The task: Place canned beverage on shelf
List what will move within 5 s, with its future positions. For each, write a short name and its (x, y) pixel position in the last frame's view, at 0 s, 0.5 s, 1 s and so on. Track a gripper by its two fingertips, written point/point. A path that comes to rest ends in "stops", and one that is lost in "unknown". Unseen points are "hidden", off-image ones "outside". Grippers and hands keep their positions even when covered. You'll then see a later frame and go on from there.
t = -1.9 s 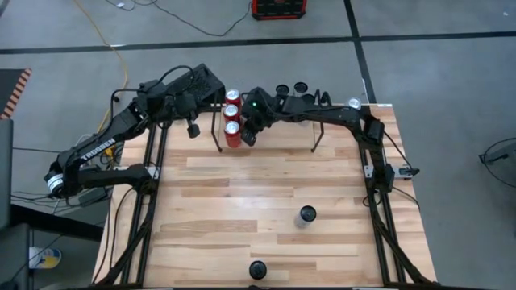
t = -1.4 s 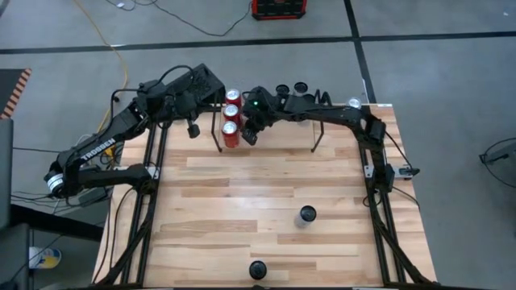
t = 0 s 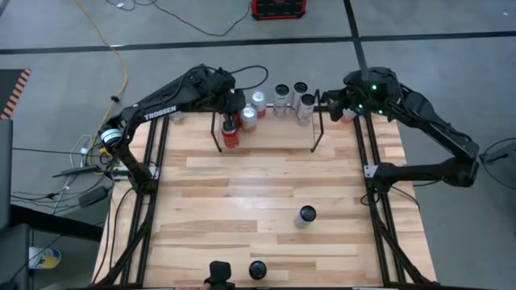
robot's left gripper: (243, 108)/(243, 108) (245, 110)/(245, 110) (249, 112)/(249, 112) (252, 112)/(252, 112) (250, 108)/(250, 108) (244, 105)/(244, 105) (246, 109)/(246, 109) (250, 109)/(250, 109) (248, 109)/(248, 109) (249, 122)/(249, 122) (254, 119)/(254, 119)

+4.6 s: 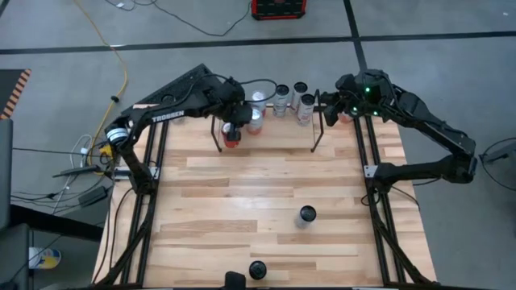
robot's left gripper: (250, 121)/(250, 121) (255, 118)/(255, 118) (256, 117)/(256, 117) (258, 116)/(258, 116) (239, 102)/(239, 102) (232, 108)/(232, 108) stops
robot's right gripper: (319, 97)/(319, 97) (319, 97)/(319, 97) (319, 97)/(319, 97) (319, 97)/(319, 97) (308, 100)/(308, 100) (295, 81)/(295, 81) (295, 83)/(295, 83) (296, 84)/(296, 84) (299, 88)/(299, 88) stops

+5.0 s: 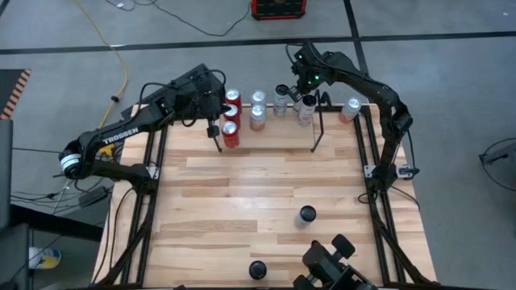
robot's left gripper: (231, 107)/(231, 107) (231, 106)/(231, 106) (231, 106)/(231, 106) (231, 106)/(231, 106) (231, 106)/(231, 106) (231, 106)/(231, 106) (231, 106)/(231, 106) (228, 105)/(228, 105) (210, 99)/(210, 99) (248, 146)/(248, 146) (255, 184)/(255, 184)
robot's right gripper: (302, 90)/(302, 90) (308, 89)/(308, 89) (309, 103)/(309, 103) (307, 104)/(307, 104) (306, 106)/(306, 106) (305, 105)/(305, 105) (310, 100)/(310, 100) (323, 92)/(323, 92) (317, 104)/(317, 104) (309, 119)/(309, 119) (306, 137)/(306, 137)

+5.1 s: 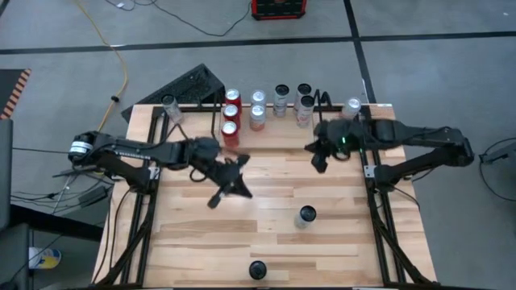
slim silver can with black lid: (305, 217) (305, 217) (305, 217) (305, 217) (305, 217) (303, 215) (297, 183) (290, 143) (287, 130) hidden hidden
robot's left gripper: (253, 193)/(253, 193) (245, 219)/(245, 219) (244, 224)/(244, 224) (246, 223)/(246, 223) (246, 221)/(246, 221) (247, 220)/(247, 220) (240, 213)/(240, 213) (228, 194)/(228, 194) (229, 179)/(229, 179) (239, 186)/(239, 186) (240, 184)/(240, 184)
robot's right gripper: (305, 146)/(305, 146) (297, 212)/(297, 212) (302, 218)/(302, 218) (308, 214)/(313, 205) (302, 226)/(308, 203) (298, 224)/(305, 204) (292, 213)/(299, 203) (281, 145)/(290, 139) (280, 130)/(290, 124) (280, 170)/(285, 159) (277, 183)/(283, 173)

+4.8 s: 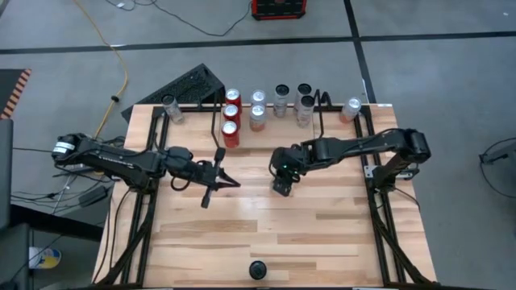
slim silver can with black lid: hidden hidden hidden hidden hidden (285, 186) (285, 186) (285, 186) (285, 186) (285, 186) (280, 198)
robot's left gripper: (240, 185)/(240, 185) (242, 178)/(242, 178) (242, 177)/(242, 177) (242, 177)/(242, 177) (242, 177)/(242, 177) (256, 180)/(255, 183) (283, 173)/(281, 192) (296, 171)/(293, 192) (295, 169)/(293, 189) (292, 172)/(291, 188) (290, 189)/(284, 201)
robot's right gripper: (274, 181)/(279, 170) (279, 188)/(284, 177) (278, 188)/(284, 176) (277, 189)/(285, 174) (272, 185)/(281, 167) (294, 184)/(306, 166) (310, 181)/(325, 163) (311, 183)/(325, 166) stops

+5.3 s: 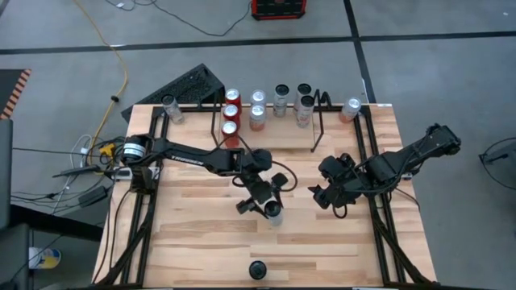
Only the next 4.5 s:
robot's left gripper: (284, 207)/(272, 217) (275, 213)/(263, 221) (279, 207)/(266, 220) (283, 201)/(272, 216) (284, 193)/(281, 212) (278, 186)/(284, 204) (269, 195)/(278, 212) (270, 195)/(280, 212) (275, 199)/(283, 217) (277, 204)/(283, 221)
robot's right gripper: (310, 187)/(322, 169) (308, 188)/(320, 170) (308, 188)/(320, 170) (308, 188)/(320, 170) (308, 188)/(320, 170) (308, 188)/(320, 170) (307, 198)/(317, 178) stops

